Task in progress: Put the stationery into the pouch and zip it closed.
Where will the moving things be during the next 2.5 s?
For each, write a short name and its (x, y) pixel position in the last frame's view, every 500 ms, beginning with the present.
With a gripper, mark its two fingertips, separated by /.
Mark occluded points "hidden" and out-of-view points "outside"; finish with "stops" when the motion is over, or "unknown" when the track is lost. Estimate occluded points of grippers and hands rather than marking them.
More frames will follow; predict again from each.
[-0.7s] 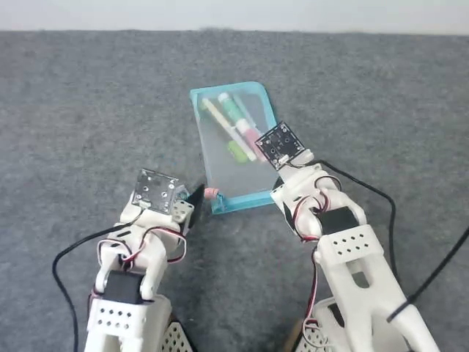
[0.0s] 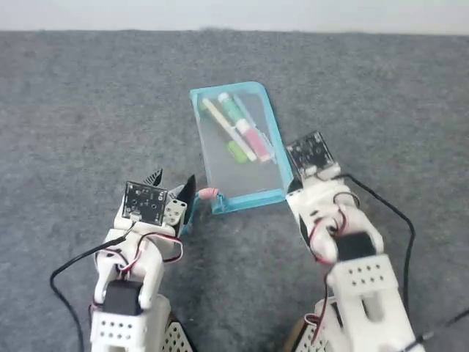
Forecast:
left gripper: (162, 169)/(193, 175) (161, 161)/(193, 166) (144, 183)/(177, 185) (126, 204)/(160, 203) (108, 226)/(144, 221) (108, 226)/(144, 221)
right gripper: (295, 177)/(306, 173) (298, 193)/(313, 189) (300, 207)/(315, 203) (302, 222)/(317, 217) (304, 236)/(319, 230) (304, 236)/(319, 230)

